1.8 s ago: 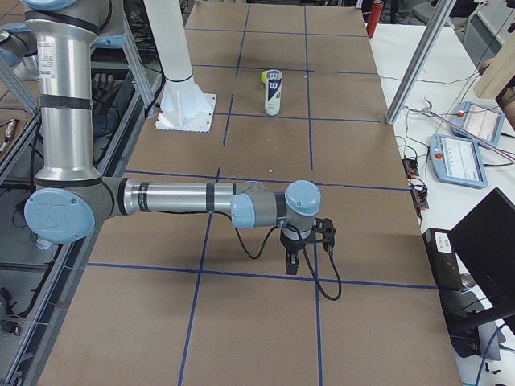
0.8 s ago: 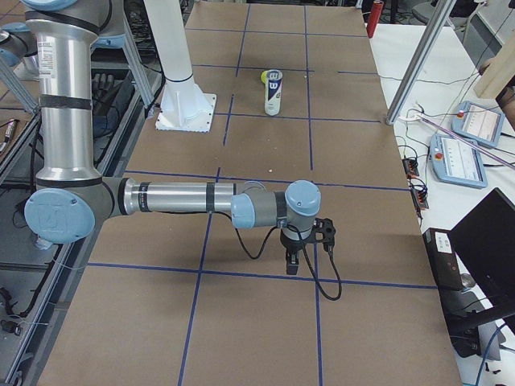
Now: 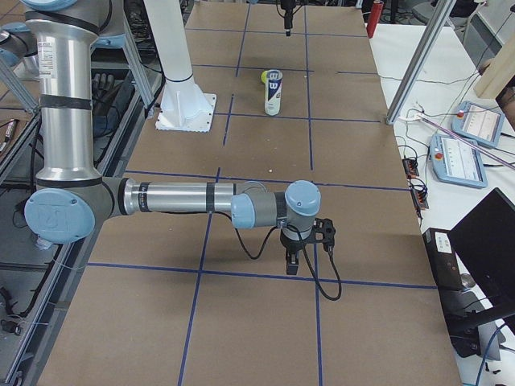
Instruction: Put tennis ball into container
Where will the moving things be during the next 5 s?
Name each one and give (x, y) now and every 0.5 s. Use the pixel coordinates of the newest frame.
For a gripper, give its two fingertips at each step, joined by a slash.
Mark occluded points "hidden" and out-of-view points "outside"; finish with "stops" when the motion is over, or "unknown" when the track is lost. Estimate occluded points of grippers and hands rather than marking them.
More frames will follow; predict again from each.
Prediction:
yellow tennis ball: (268, 77) (268, 77) (268, 77) (268, 77) (268, 77) (268, 77) (270, 69) (273, 60) (276, 51) (274, 38) (275, 52)
robot's left gripper: (289, 32)/(286, 39) (283, 55)/(281, 64) (276, 65)/(276, 74) (272, 69)/(271, 78) (269, 71)/(268, 80) (268, 74)/(266, 83) (267, 75)/(265, 84) (267, 76)/(266, 82) (274, 53)/(273, 59) (273, 36)/(272, 42) (275, 51)/(276, 57)

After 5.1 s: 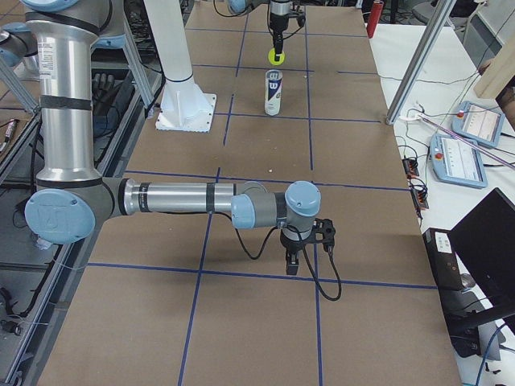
yellow tennis ball: (276, 56) (274, 64) (273, 71) (273, 77) stops
robot's left gripper: (274, 56)/(275, 63) (271, 65)/(272, 72) (270, 66)/(272, 73) (271, 64)/(272, 74) (271, 62)/(272, 73) (283, 47)/(280, 56) (307, 14)/(304, 22) outside/(297, 0) outside outside/(288, 2) outside/(287, 2)

